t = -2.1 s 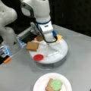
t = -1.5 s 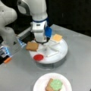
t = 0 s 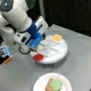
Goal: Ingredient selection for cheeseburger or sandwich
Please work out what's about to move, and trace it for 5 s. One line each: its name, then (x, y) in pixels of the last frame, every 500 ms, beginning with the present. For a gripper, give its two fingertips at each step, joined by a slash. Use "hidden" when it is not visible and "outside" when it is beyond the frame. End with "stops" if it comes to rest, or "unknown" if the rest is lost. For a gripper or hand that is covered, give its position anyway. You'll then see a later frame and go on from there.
gripper: (36, 48)/(44, 38) (34, 51)/(42, 40) (31, 53)/(38, 42) (29, 54)/(35, 43) (26, 58)/(31, 47) (26, 60)/(28, 50) (26, 62)/(27, 52) (29, 62)/(29, 52) (30, 61)/(31, 51) (30, 61)/(31, 51) (30, 59)/(31, 54)

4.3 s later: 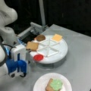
gripper: (30, 61)/(31, 51) (30, 60)/(31, 53) (30, 58)/(30, 56) (31, 57)/(31, 57) (31, 59)/(32, 55) (31, 61)/(32, 53) (33, 62)/(34, 53) (34, 63)/(35, 53) (34, 63)/(36, 54) (35, 63)/(36, 54) (35, 60)/(36, 57)

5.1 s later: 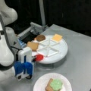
red tomato slice: (39, 58) (39, 57) (38, 58) (37, 57) (37, 58) (39, 59) (43, 61) (48, 65) (52, 72) (54, 77) (53, 79)
gripper: (36, 60)/(36, 57) (36, 59)/(36, 58) (35, 59)/(35, 59) (33, 59)/(33, 59) (33, 59)/(33, 59) (35, 61)/(35, 60) (40, 61)/(40, 60) (44, 68)/(45, 67) (49, 76)/(49, 75) (52, 79)/(52, 78) (50, 82)/(50, 81)

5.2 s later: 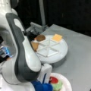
red tomato slice: (53, 80) (55, 83) (55, 85) (55, 86) (55, 86) (55, 86) (55, 86) (55, 86) (55, 86) (55, 86) (55, 85)
gripper: (50, 82)/(50, 81) (52, 84)/(53, 84) (53, 86)/(54, 85) (52, 86)/(53, 85) (52, 86)/(53, 85) (53, 86)/(53, 85) (53, 86)/(53, 85) (53, 87)/(53, 86) (52, 87)/(53, 86) (52, 87)/(53, 86) outside/(54, 82)

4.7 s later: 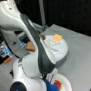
gripper: (52, 89)/(53, 84) outside/(55, 80) (48, 89)/(53, 76) (39, 75)/(46, 62) (36, 64)/(45, 53) (36, 52)/(45, 43) (37, 48)/(44, 39) (40, 45)/(47, 37) (43, 44)/(50, 37) (45, 46)/(52, 39) (46, 48)/(52, 41)

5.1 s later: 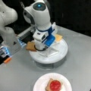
gripper: (45, 48)/(52, 41) (44, 49)/(50, 42) (44, 49)/(50, 42) (43, 50)/(50, 43) (43, 51)/(50, 44) (43, 51)/(50, 44) (43, 51)/(50, 44) (44, 51)/(50, 44) (44, 50)/(50, 44) (44, 50)/(50, 43) (44, 50)/(49, 43)

